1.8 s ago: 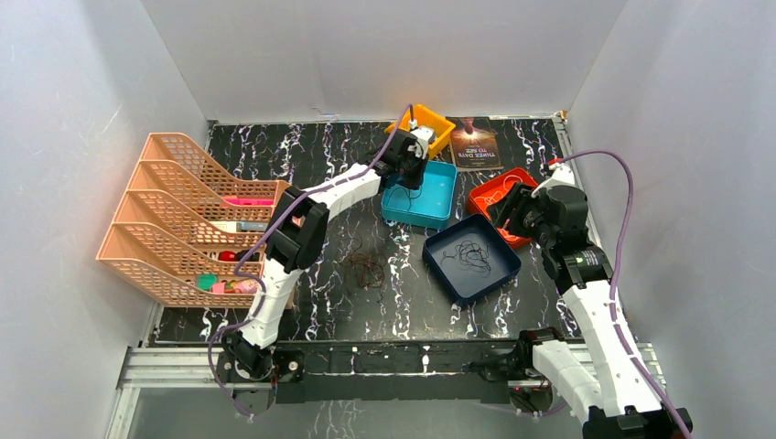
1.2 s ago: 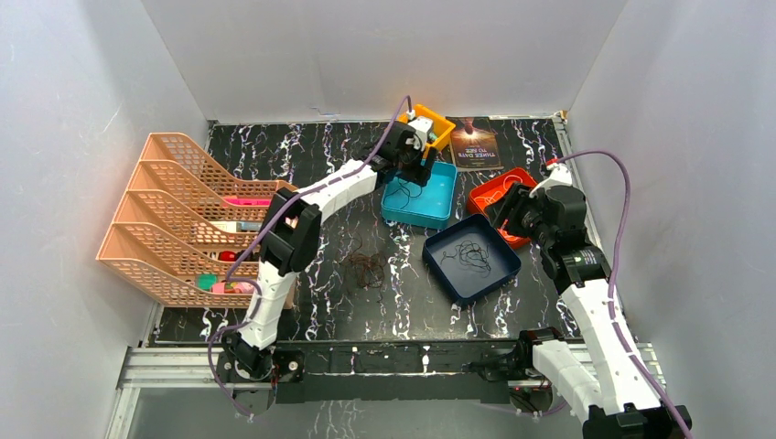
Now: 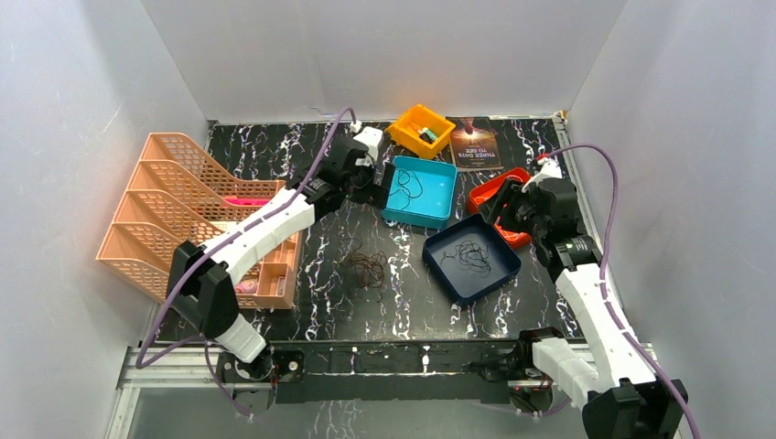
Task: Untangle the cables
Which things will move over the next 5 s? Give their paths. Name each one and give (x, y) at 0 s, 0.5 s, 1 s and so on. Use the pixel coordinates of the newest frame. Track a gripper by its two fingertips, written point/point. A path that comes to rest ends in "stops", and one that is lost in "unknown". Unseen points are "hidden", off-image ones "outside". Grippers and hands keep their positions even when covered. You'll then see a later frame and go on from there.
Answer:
thin brown cable: (364, 267) (364, 267) (364, 267) (364, 267) (364, 267) (364, 267) (364, 267) (363, 264) (353, 239) (355, 216) (366, 207)
thin brown cable: (367, 270) (367, 270) (367, 270) (367, 270) (367, 270) (367, 270) (367, 270) (367, 269) (356, 245) (357, 223) (369, 213)
robot's left gripper: (353, 183)/(386, 194) (333, 213)/(367, 220) (333, 235)/(364, 239) (337, 238)/(366, 229) (344, 242)/(364, 227) (348, 239)/(363, 224) (351, 240)/(361, 230) (352, 235)/(354, 232) (349, 229)/(349, 229) (350, 187)/(350, 187) (370, 179)/(370, 179)
robot's right gripper: (479, 205)/(499, 210) (474, 204)/(493, 209) (471, 203)/(489, 208) (470, 204)/(488, 209) (471, 205)/(489, 210) (473, 204)/(491, 209) (473, 204)/(492, 209) (474, 204)/(492, 209) (474, 204)/(492, 209) (458, 203)/(475, 201) (391, 221)/(405, 203)

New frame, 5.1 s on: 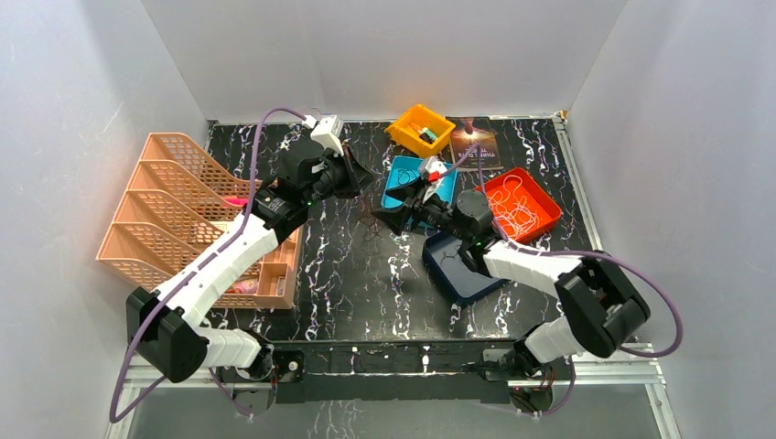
thin brown cable: (366, 207) (364, 203) (356, 192) (355, 192) (357, 194) (356, 179) (355, 166) (343, 129) (347, 112) (339, 116) (341, 125)
thin brown cable: (369, 213) (366, 211) (359, 209) (365, 245) (371, 263) (371, 263) (373, 265) (380, 271) (380, 274) stops
robot's left gripper: (375, 176)/(375, 176) (377, 173)/(377, 173) (373, 148)/(373, 148) (364, 124)/(364, 124) (362, 112)/(362, 112) (352, 78)/(352, 78) (352, 60)/(352, 60) (339, 23)/(339, 23) (334, 17)/(334, 17) (330, 2)/(330, 2) (340, 26)/(340, 26)
robot's right gripper: (372, 211)/(386, 191) (349, 203)/(359, 187) (348, 209)/(352, 204) (354, 242)/(356, 239) (361, 261)/(363, 259) (357, 257)/(360, 251) (359, 260)/(363, 253) (371, 281)/(377, 273) (373, 281)/(377, 275) (375, 285)/(380, 278) (373, 252)/(386, 238)

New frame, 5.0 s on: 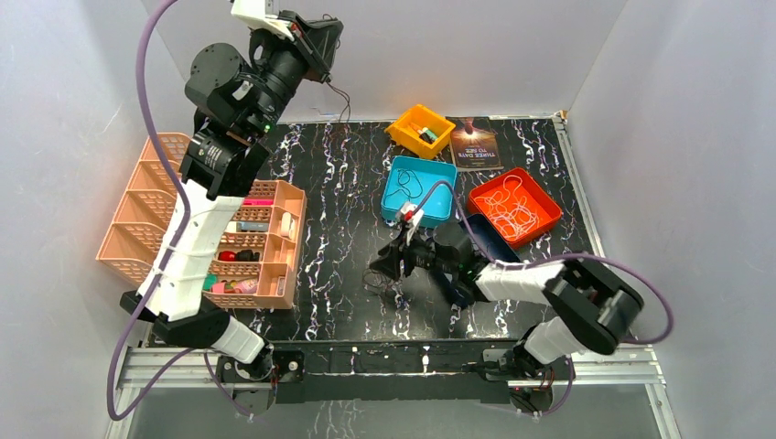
thin brown cable: (341, 124) (345, 135) (350, 147) (358, 154) (374, 152) (397, 154) (410, 160) (409, 170) (407, 180) (406, 189) (405, 192)
robot's left gripper: (338, 20)/(338, 20) (341, 40)/(341, 40) (350, 67)/(350, 67) (370, 82)/(370, 82) (397, 76)/(397, 76) (418, 85)/(418, 85) (428, 94)/(428, 94) (429, 109)/(429, 109) (426, 137)/(426, 137) (424, 150)/(424, 150) (425, 167)/(425, 167)
robot's right gripper: (370, 265)/(378, 252) (390, 228)/(410, 214) (428, 210)/(454, 206) (461, 195)/(487, 199) (466, 210)/(491, 215) (473, 211)/(499, 218) (478, 212)/(505, 219) (478, 217)/(505, 224) stops

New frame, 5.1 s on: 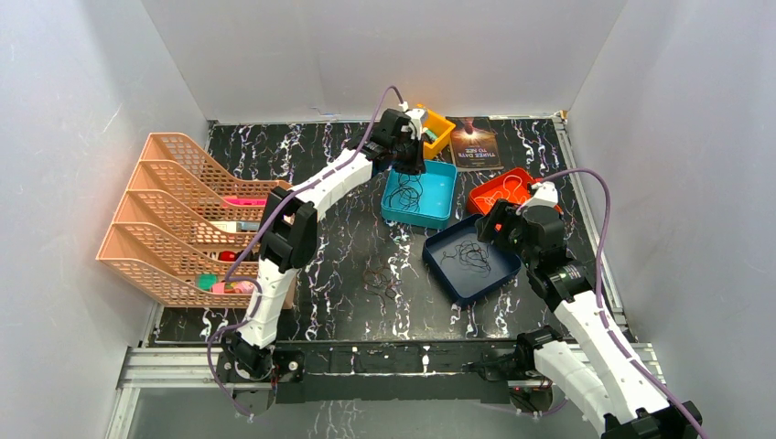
robot's left gripper: (425, 170)/(425, 170) (417, 168)/(428, 171) (392, 181)/(404, 185) (365, 211)/(380, 215) (358, 227)/(373, 230) (361, 227)/(376, 230) (360, 227)/(374, 230) (368, 240)/(381, 245) (355, 270)/(368, 275) (360, 272)/(372, 277) (364, 278)/(371, 280)
robot's right gripper: (478, 221)/(504, 227) (477, 221)/(504, 227) (474, 219)/(500, 225) (469, 217)/(495, 222) (468, 217)/(493, 222) (467, 217)/(493, 222) (466, 218)/(493, 223) (464, 221)/(491, 225) (461, 221)/(487, 225) stops

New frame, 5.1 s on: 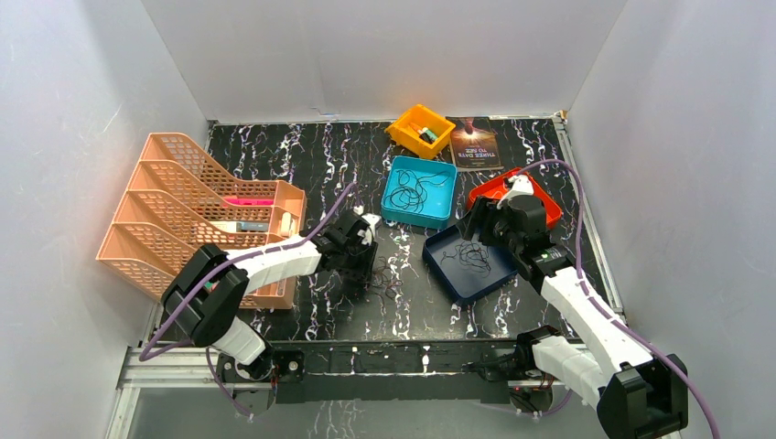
thin brown cable: (382, 280) (385, 271) (382, 254) (380, 238) (375, 221) (370, 203) (367, 194) (370, 188) stops
robot's left gripper: (365, 278)/(370, 280) (370, 271)/(370, 271) (367, 237)/(367, 237) (362, 213)/(362, 213) (365, 204)/(365, 204) (368, 175)/(368, 175) (359, 145)/(359, 145) (350, 125)/(350, 125) (348, 120)/(348, 120) (342, 117)/(342, 117) (341, 118)/(341, 118)
robot's right gripper: (458, 222)/(484, 226) (461, 220)/(488, 223) (451, 217)/(476, 211) (410, 234)/(428, 218) (387, 224)/(401, 205) (374, 216)/(380, 209) (379, 229)/(381, 226) (389, 252)/(390, 251) (398, 270)/(399, 269) (404, 273)/(405, 272) (410, 266)/(411, 264)

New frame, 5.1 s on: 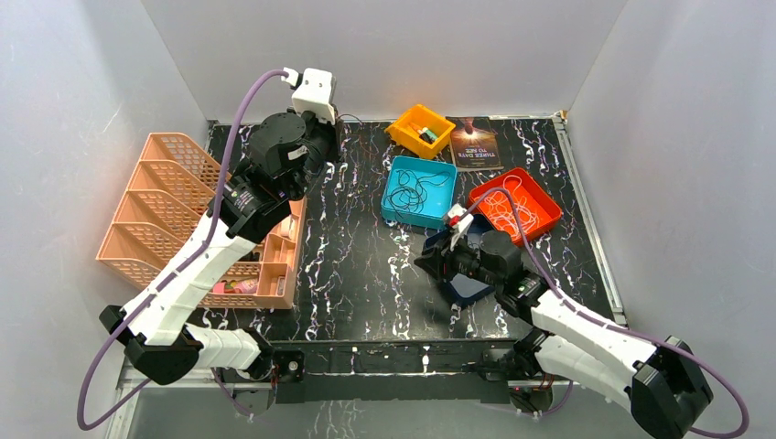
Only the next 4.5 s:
thin brown cable: (371, 182) (369, 179) (369, 178) (375, 178) (383, 178) (413, 174) (426, 175) (428, 176) (427, 182) (426, 188)
robot's left gripper: (342, 119)/(342, 119) (342, 119)/(342, 119) (345, 120)/(345, 120) (355, 124)/(355, 124) (377, 126)/(377, 126) (409, 123)/(409, 123) (421, 125)/(421, 125) (422, 116)/(422, 116) (420, 140)/(420, 140) (415, 170)/(415, 170)
robot's right gripper: (414, 261)/(422, 252) (420, 259)/(431, 248) (429, 246)/(446, 236) (450, 216)/(474, 213) (473, 211)/(494, 214) (471, 219)/(493, 220) stops

